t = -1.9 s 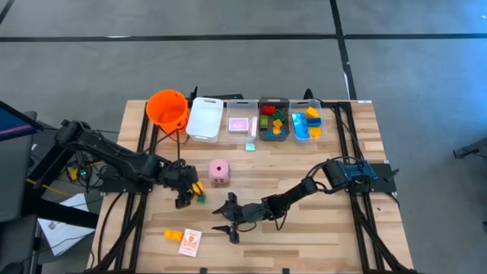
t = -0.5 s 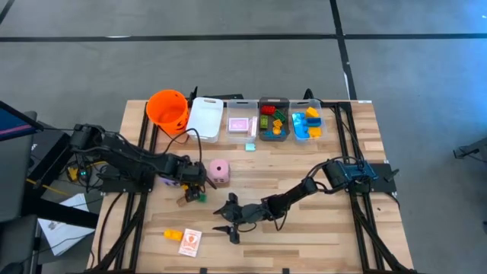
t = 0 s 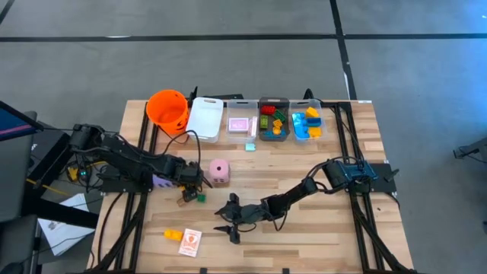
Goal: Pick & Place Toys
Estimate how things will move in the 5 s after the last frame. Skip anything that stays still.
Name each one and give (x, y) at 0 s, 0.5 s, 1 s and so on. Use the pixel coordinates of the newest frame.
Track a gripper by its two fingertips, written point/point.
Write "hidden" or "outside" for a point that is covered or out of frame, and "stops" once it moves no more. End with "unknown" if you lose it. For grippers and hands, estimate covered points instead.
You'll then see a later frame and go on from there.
yellow toy block: (193, 187) hidden hidden (216, 170) (226, 162) (233, 161) (239, 160) (240, 156) (242, 156) (245, 157) (245, 159)
robot's left gripper: (187, 178)/(192, 190) (190, 181)/(192, 186) (197, 179)/(199, 184) (223, 167)/(224, 174) (240, 168)/(239, 174) (248, 162)/(247, 168) (248, 158)/(247, 164) (248, 154)/(247, 159) (252, 155)/(251, 160) (254, 157)/(253, 161) (254, 159)/(253, 164)
robot's right gripper: (214, 228)/(215, 214) (217, 229)/(218, 216) (239, 208)/(242, 194) (264, 188)/(272, 175) (259, 191)/(266, 177) (254, 182)/(263, 169) (248, 174)/(257, 161) (247, 175)/(255, 162) (242, 168)/(251, 154) stops

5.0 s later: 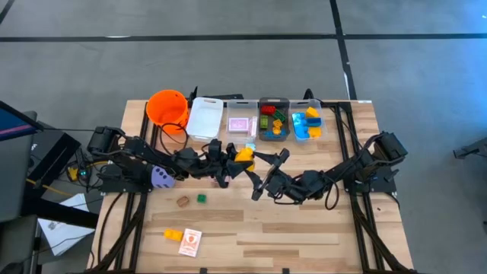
yellow toy block: (245, 159) (245, 159) (246, 159) (246, 160) (247, 161) (246, 161) (246, 162) (247, 164) (253, 159) (268, 149) (282, 138)
robot's left gripper: (254, 159)/(253, 164) (254, 159)/(253, 164) (255, 161)/(254, 165) (255, 163)/(254, 168) (255, 164)/(255, 169) (256, 164)/(255, 169) (255, 166)/(254, 171) (256, 168)/(255, 173) (256, 168)/(255, 172) (244, 152)/(243, 165) (211, 147)/(210, 159)
robot's right gripper: (243, 165)/(252, 151) (243, 164)/(253, 150) (243, 162)/(253, 149) (243, 164)/(252, 151) (245, 163)/(254, 150) (245, 162)/(255, 150) (243, 163)/(252, 150) (240, 165)/(253, 148) (241, 162)/(249, 150) (250, 159)/(261, 147) (273, 143)/(286, 135)

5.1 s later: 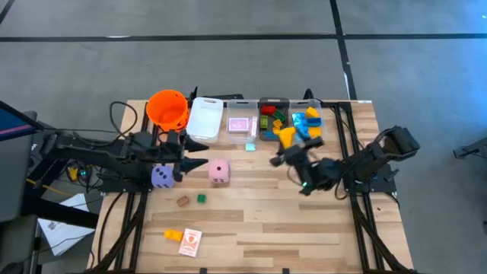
yellow toy block: (285, 136) (323, 116) (323, 126) (324, 122) (323, 117) (311, 126) hidden (305, 134) stops
robot's left gripper: (209, 148)/(209, 160) (209, 153)/(209, 163) (207, 144)/(205, 154) (207, 145)/(205, 155) (207, 147)/(204, 157) (207, 148)/(204, 158) (208, 151)/(205, 161) (208, 151)/(206, 162) (209, 160)/(209, 167) (206, 176)/(205, 177) (198, 185)/(196, 194)
robot's right gripper: (279, 136)/(293, 128) (316, 113)/(331, 109) (315, 123)/(328, 119) (317, 119)/(331, 115) (316, 114)/(331, 112) (305, 114)/(319, 113) (299, 114)/(315, 111) (266, 181)/(268, 167) (266, 198)/(266, 182) (254, 200)/(255, 185) (234, 220)/(233, 203)

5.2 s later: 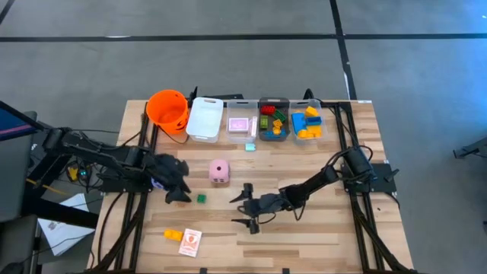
robot's left gripper: (191, 193)/(191, 201) (182, 205)/(184, 211) (178, 204)/(180, 210) (181, 192)/(184, 197) (187, 194)/(189, 200) (177, 188)/(181, 197) (179, 189)/(184, 200) (179, 190)/(184, 201) (179, 194)/(183, 206) (176, 191)/(181, 204) (179, 194)/(181, 200)

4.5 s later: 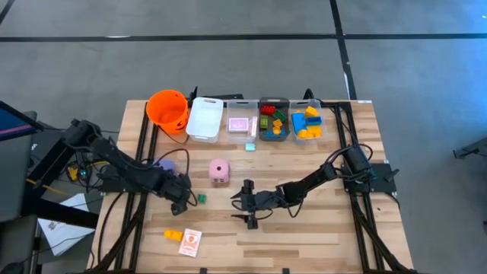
brown toy block: hidden hidden hidden (216, 171) (224, 171) (232, 171) (232, 168) (239, 173) stops
robot's left gripper: (176, 191)/(181, 204) (179, 194)/(181, 200) (196, 190)/(198, 195) (218, 169)/(218, 175) (229, 175)/(229, 179) (236, 173)/(236, 176) (237, 169)/(236, 173) (243, 173)/(242, 177) stops
robot's right gripper: (231, 215)/(231, 199) (231, 215)/(231, 199) (229, 214)/(229, 197) (232, 193)/(236, 175) (236, 185)/(240, 168) (234, 184)/(239, 167) (232, 184)/(236, 167) (230, 183)/(234, 165) stops

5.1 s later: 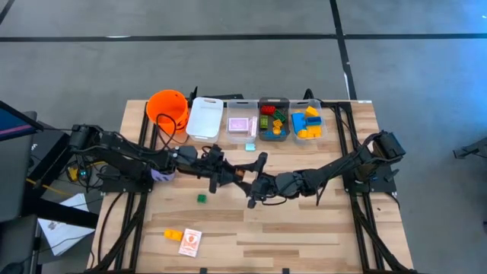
brown toy block: (240, 174) (242, 173) hidden hidden hidden hidden (273, 118) stops
robot's left gripper: (243, 173)/(243, 177) (242, 171)/(241, 177) (215, 158)/(215, 166) (211, 157)/(211, 164) (215, 155)/(216, 163) (212, 163)/(211, 171) (209, 174)/(206, 191) (207, 187)/(202, 205) (203, 190)/(199, 207) (201, 191)/(198, 203) (201, 194)/(199, 202)
robot's right gripper: (232, 180)/(234, 167) (234, 176)/(237, 164) (247, 158)/(255, 148) (257, 117)/(266, 110) (259, 120)/(263, 115) (243, 167)/(244, 160) (233, 178)/(234, 171) (227, 191)/(227, 184) stops

